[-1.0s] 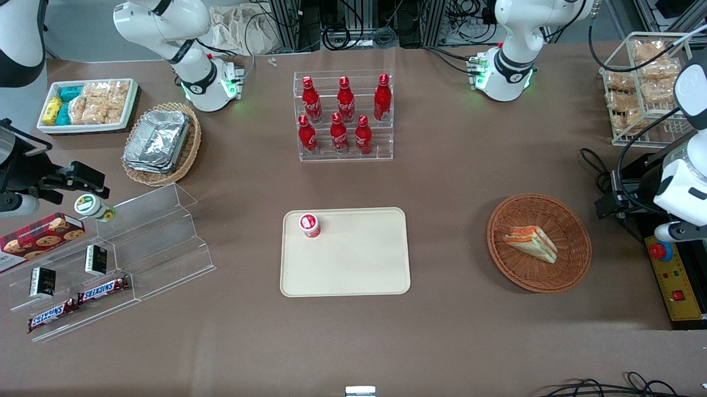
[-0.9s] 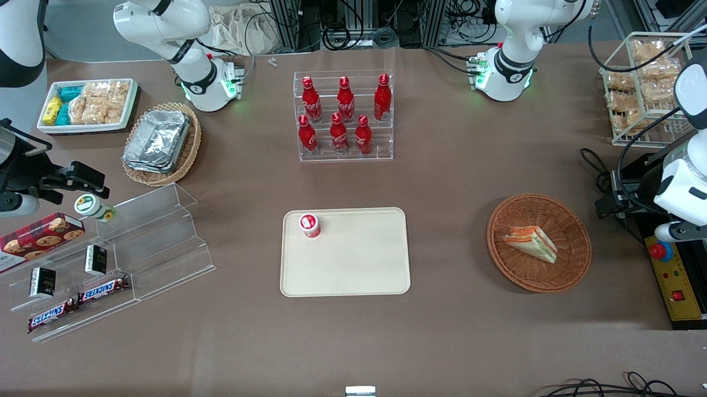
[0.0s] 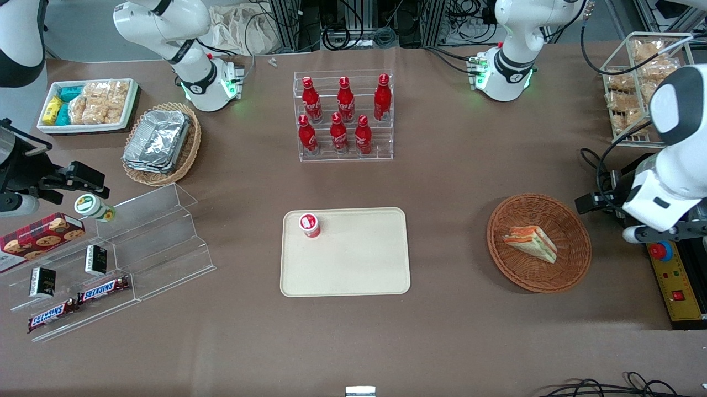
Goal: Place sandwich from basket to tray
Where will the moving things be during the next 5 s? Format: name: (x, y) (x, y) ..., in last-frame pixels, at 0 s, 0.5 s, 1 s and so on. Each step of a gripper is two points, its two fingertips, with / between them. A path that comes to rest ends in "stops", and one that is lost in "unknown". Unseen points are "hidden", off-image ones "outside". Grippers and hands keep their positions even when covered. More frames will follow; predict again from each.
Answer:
triangular sandwich: (532, 243) (532, 243) (532, 243) (532, 243) (532, 243) (534, 240) (538, 233) (510, 230) (482, 227) (449, 231) (414, 240)
gripper: (578, 212)/(619, 207) (556, 216)/(591, 206) (536, 233)/(562, 213) (530, 243)/(549, 220) (531, 246)/(547, 222) (535, 240)/(540, 231) (541, 231)/(544, 226) (527, 221)/(531, 217) (486, 212)/(492, 210) (437, 216)/(442, 215) (395, 230)/(400, 229)

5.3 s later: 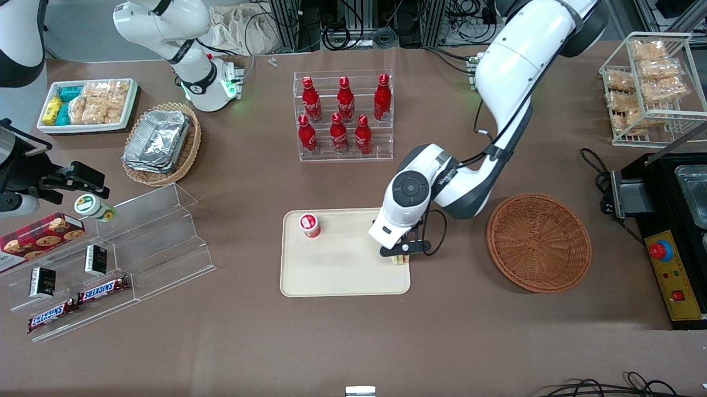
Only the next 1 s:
gripper: (392, 232)/(396, 231) (390, 235)/(399, 234) (398, 238)/(428, 234)

